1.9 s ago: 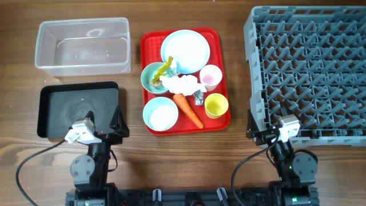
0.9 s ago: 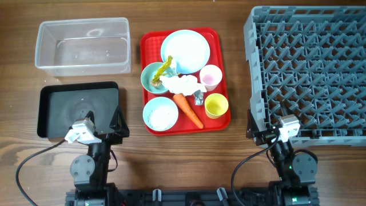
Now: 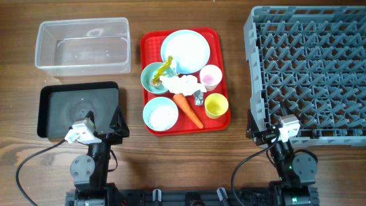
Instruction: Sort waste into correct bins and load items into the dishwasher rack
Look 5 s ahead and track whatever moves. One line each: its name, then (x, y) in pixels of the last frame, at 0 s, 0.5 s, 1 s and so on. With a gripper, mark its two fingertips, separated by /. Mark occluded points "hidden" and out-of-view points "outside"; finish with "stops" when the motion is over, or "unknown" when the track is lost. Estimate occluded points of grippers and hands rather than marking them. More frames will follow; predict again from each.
robot's left gripper: (92, 111)/(118, 107) (92, 111)/(118, 107) (92, 111)/(118, 107) (92, 111)/(118, 107) (96, 110)/(122, 108) (92, 101)/(121, 99) (100, 83)/(129, 80) (112, 90)/(140, 86) (113, 88)/(141, 84) (134, 87)/(155, 85) (176, 118)/(189, 122)
robot's right gripper: (249, 110)/(279, 102) (249, 110)/(279, 102) (249, 110)/(279, 102) (250, 109)/(281, 102) (247, 110)/(278, 100) (250, 85)/(284, 70) (248, 73)/(280, 57) (245, 76)/(274, 63) (244, 77)/(274, 65) (242, 79)/(270, 70) (238, 78)/(265, 73)

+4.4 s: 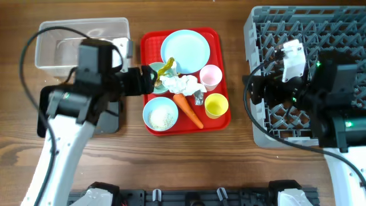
light blue bowl: (160, 114) (161, 115) (156, 111) (149, 105) (121, 100) (97, 101) (94, 95) (94, 89) (92, 87) (100, 90) (146, 112)
white rice: (161, 117) (161, 119) (157, 116) (149, 110) (119, 106) (95, 111) (94, 116) (95, 115) stops
robot's left gripper: (130, 75)/(155, 74) (170, 113)/(185, 116) (178, 121)/(184, 122) (174, 120)/(174, 121) (129, 88)/(129, 88) (99, 96)/(99, 96) (92, 90)/(92, 90) (87, 84)/(87, 84) (87, 84)/(87, 84) (96, 81)/(96, 81) (163, 114)/(163, 114)
robot's right gripper: (243, 78)/(272, 68) (238, 78)/(265, 72) (238, 80)/(265, 75) (239, 80)/(266, 75) (239, 80)/(267, 75) (240, 80)/(267, 75) (240, 81)/(267, 76) (240, 82)/(267, 77) (241, 84)/(268, 79) stops

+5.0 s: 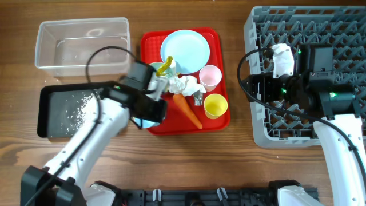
light blue bowl: (146, 112) (155, 113) (160, 113) stops
yellow wrapper: (164, 68) (164, 68) (164, 68) (164, 68) hidden (131, 48) (117, 51) stops
robot's left gripper: (163, 114)/(163, 114) (168, 117)/(177, 120) (151, 91)/(169, 92) (150, 68)/(166, 68) (162, 67)/(162, 67) (92, 38)/(101, 35) (125, 50)/(151, 50) (171, 80)/(186, 88) (174, 69)/(174, 69) (96, 30)/(96, 30) (114, 45)/(141, 46)

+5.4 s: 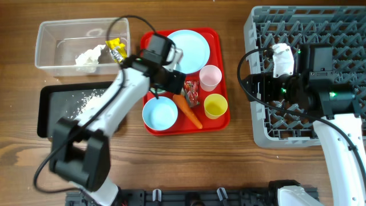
green bowl: (157, 78) (157, 81) (135, 87) (112, 95) (98, 95) (104, 82) hidden hidden hidden (158, 78) (158, 78)
robot's left gripper: (164, 78)/(183, 85) (174, 89)/(176, 90) (138, 79)/(138, 79) (110, 92)/(110, 92) (91, 87)/(91, 87) (92, 82)/(92, 82) (163, 67)/(163, 67) (165, 75)/(168, 76) (182, 81)/(198, 88) (187, 85)/(202, 92) (193, 93)/(199, 96)

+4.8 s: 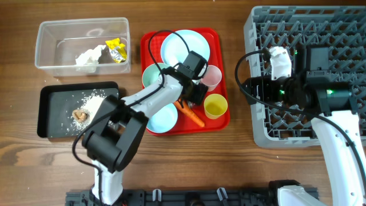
light blue bowl: (160, 116) (160, 116) (160, 116) (160, 116) (160, 116) (160, 116) (160, 116) (153, 129) (147, 146) (142, 154) (140, 162)
red and silver wrapper: (192, 93) hidden hidden hidden (109, 53) stops
orange carrot: (188, 110) (187, 111) (186, 112) (186, 112) (186, 112) (186, 112) (185, 113) (181, 118) stops
robot's left gripper: (188, 90)/(203, 97) (195, 92)/(195, 92) (122, 28)/(122, 28) (97, 39)/(125, 36) (172, 92)/(193, 103) (182, 102)/(199, 116) (187, 103)/(197, 119) (179, 110)/(191, 122) (179, 98)/(193, 107) (153, 127)/(167, 126) (147, 130)/(162, 127)

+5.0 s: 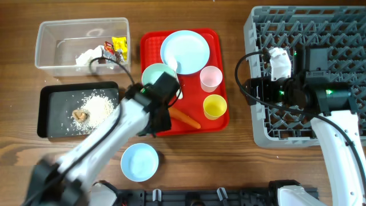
light blue bowl: (140, 162) (142, 160) (151, 142) (161, 124) (162, 120) (163, 119) (190, 74) (263, 21) (296, 8) (288, 13) (274, 25)
robot's left gripper: (147, 130)/(162, 127) (157, 152)/(160, 151) (182, 111)/(182, 111) (166, 120)/(190, 129) (95, 71)/(126, 58) (92, 74)/(121, 60) stops
robot's right gripper: (241, 89)/(268, 84) (241, 87)/(268, 81) (241, 87)/(268, 82) (238, 84)/(265, 78) (190, 94)/(212, 81) (173, 123)/(186, 116) (185, 89)/(185, 89) (296, 9)/(297, 9) (309, 8)/(310, 8) (296, 17)/(297, 17) (276, 24)/(286, 22)

